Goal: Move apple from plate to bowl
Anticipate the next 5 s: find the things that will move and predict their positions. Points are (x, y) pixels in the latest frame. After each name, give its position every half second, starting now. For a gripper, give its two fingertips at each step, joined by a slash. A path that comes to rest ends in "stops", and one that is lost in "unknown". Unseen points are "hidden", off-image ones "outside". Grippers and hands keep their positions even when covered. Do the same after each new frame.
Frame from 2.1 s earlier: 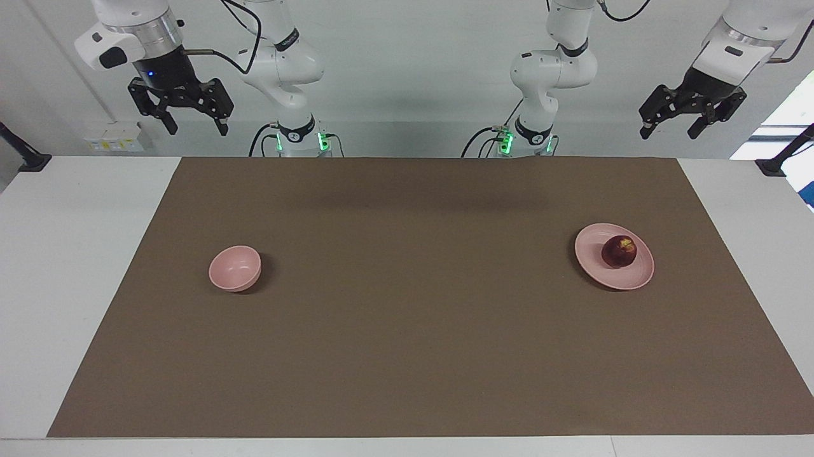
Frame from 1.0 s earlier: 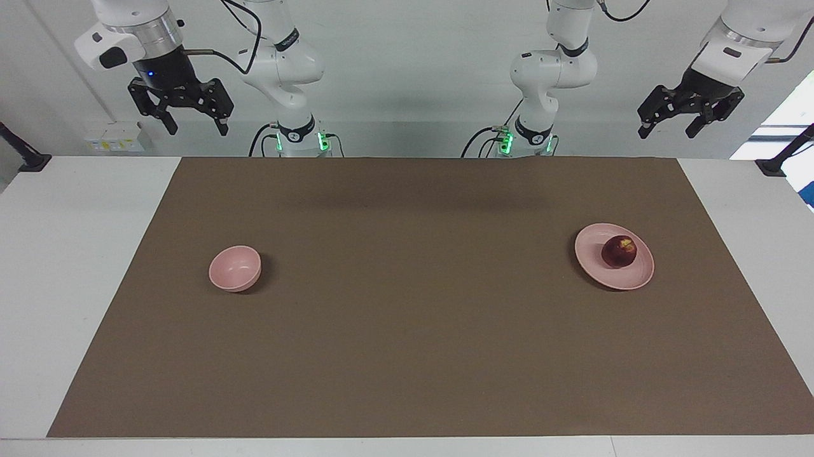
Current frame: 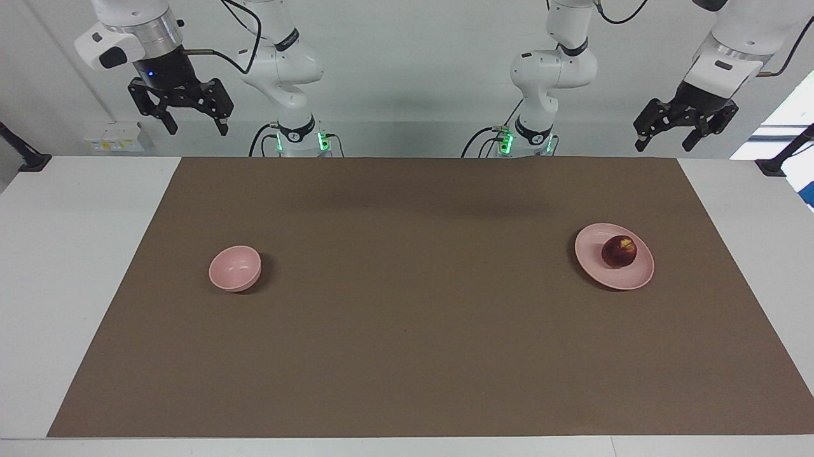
red apple: (619, 251) (619, 251) (619, 251) (619, 251) (619, 251) (620, 251) (611, 247) (594, 240) (536, 230) (482, 214) (439, 205)
robot's left gripper: (641, 149)/(686, 148) (655, 200)/(696, 199) (632, 230)/(670, 231) (618, 243)/(653, 243) (615, 248)/(649, 248) (612, 250)/(638, 250) (609, 251)/(632, 251) (591, 239)/(615, 241) (532, 224)/(552, 230) (478, 207)/(495, 216) (437, 197)/(450, 206)
robot's right gripper: (176, 131)/(223, 132) (176, 131)/(223, 132) (176, 131)/(223, 132) (176, 131)/(223, 132) (176, 131)/(223, 132) (176, 131)/(223, 132) (176, 131)/(223, 132) (176, 131)/(223, 132) (196, 135)/(240, 133) (239, 141)/(272, 143) (278, 151)/(300, 161)

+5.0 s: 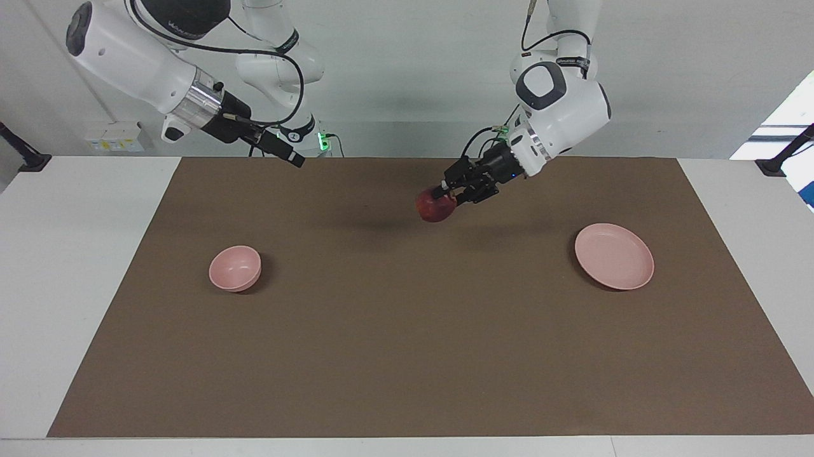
red apple: (436, 204) (403, 195) (395, 190) (395, 189) (397, 190) (398, 190) (398, 190) (397, 190) (391, 191) (356, 198) (295, 215)
robot's left gripper: (434, 196)/(447, 205) (405, 186)/(415, 197) (396, 177)/(406, 189) (397, 177)/(407, 190) (400, 179)/(409, 191) (399, 178)/(408, 190) (398, 177)/(408, 190) (398, 178)/(408, 190) (398, 169)/(412, 189) (401, 172)/(416, 191) (417, 183)/(434, 202)
robot's right gripper: (281, 152)/(302, 163) (315, 177)/(328, 195) (347, 185)/(361, 205) (362, 181)/(378, 201) (372, 181)/(387, 201) (389, 179)/(406, 199) (391, 181)/(406, 199) (393, 182)/(407, 199) (390, 183)/(403, 200) (353, 192)/(366, 207) (287, 210)/(305, 220)

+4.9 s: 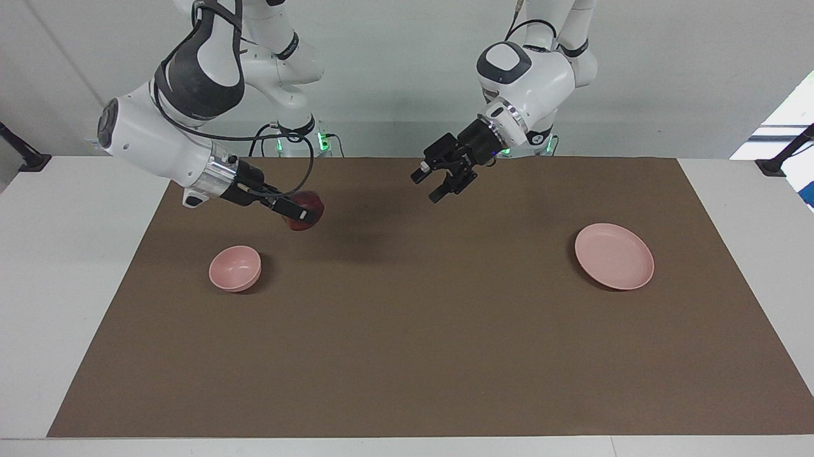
red apple: (303, 211) (265, 229) (239, 249) (233, 258) (229, 262) (231, 265) stops
robot's left gripper: (414, 180)/(430, 199) (426, 191)/(445, 208) (455, 201)/(484, 212) (522, 210)/(558, 214) (585, 208)/(623, 212) (629, 166)/(674, 169) (648, 148)/(694, 150) (656, 144)/(704, 148) (653, 145)/(699, 147) stops
robot's right gripper: (298, 206)/(314, 218) (253, 225)/(280, 229) (227, 250)/(257, 250) (221, 260)/(252, 259) (218, 263)/(248, 262) (220, 266)/(250, 264) (221, 268)/(250, 266) stops

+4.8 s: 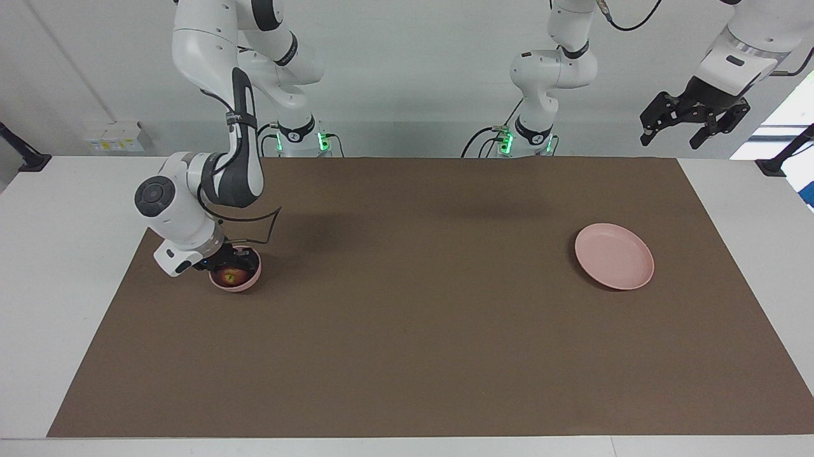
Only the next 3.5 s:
robot's right gripper: (223, 273)/(252, 272) (220, 273)/(253, 271) (217, 272)/(253, 271) (212, 259)/(249, 258) (206, 231)/(246, 231) (180, 173)/(224, 173) (167, 136)/(213, 137) (165, 134)/(212, 135)

